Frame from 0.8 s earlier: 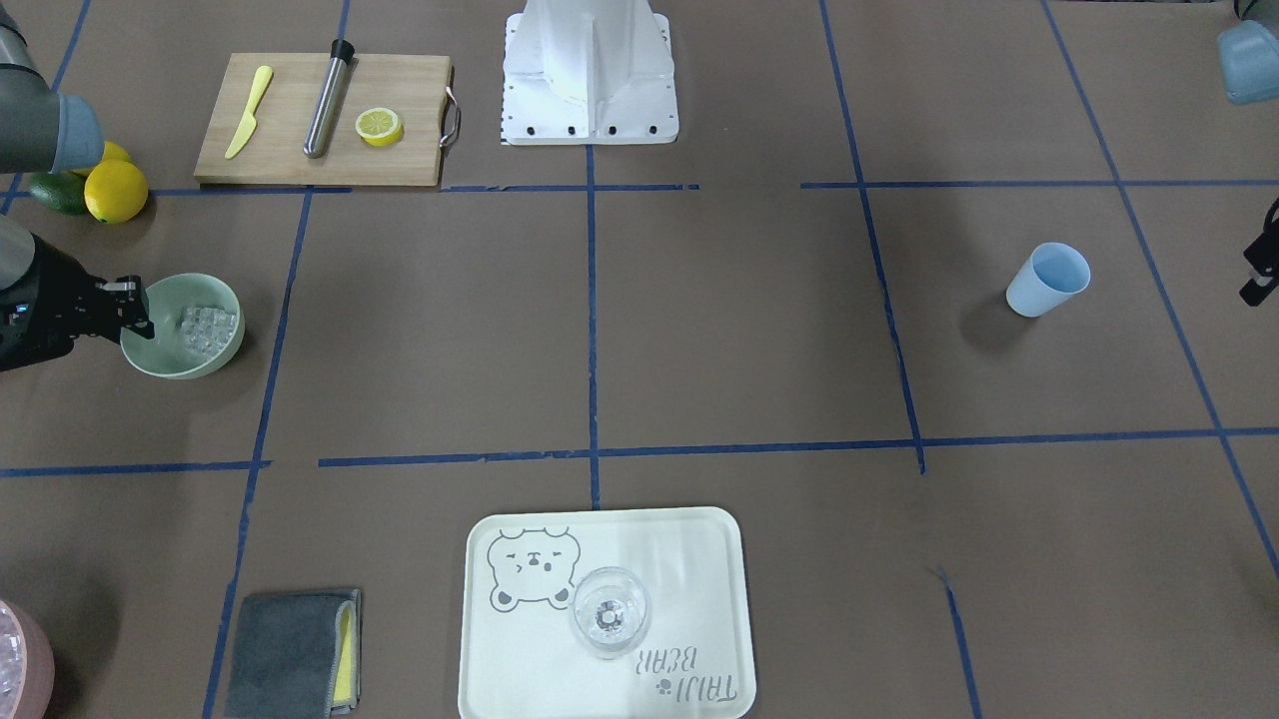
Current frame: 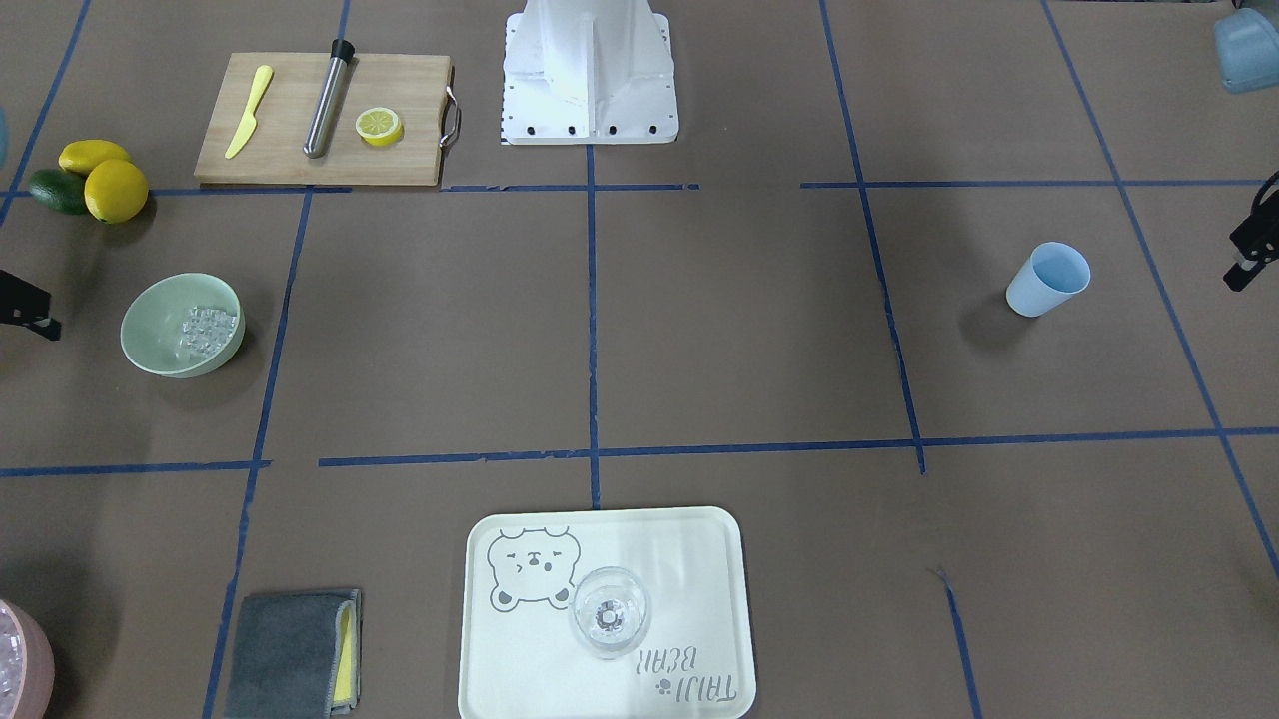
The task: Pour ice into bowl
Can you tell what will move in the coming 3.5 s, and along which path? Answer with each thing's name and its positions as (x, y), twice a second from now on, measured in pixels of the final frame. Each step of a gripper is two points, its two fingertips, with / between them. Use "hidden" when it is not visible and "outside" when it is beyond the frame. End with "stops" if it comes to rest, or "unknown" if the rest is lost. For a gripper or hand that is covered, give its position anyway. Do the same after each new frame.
robot's left gripper: outside/(1235, 286) outside/(1213, 241) outside/(1214, 210) outside/(1226, 232) outside/(1234, 251) outside/(1260, 248) outside/(1269, 250) outside/(1272, 253)
robot's right gripper: (56, 335)/outside outside outside outside outside outside stops

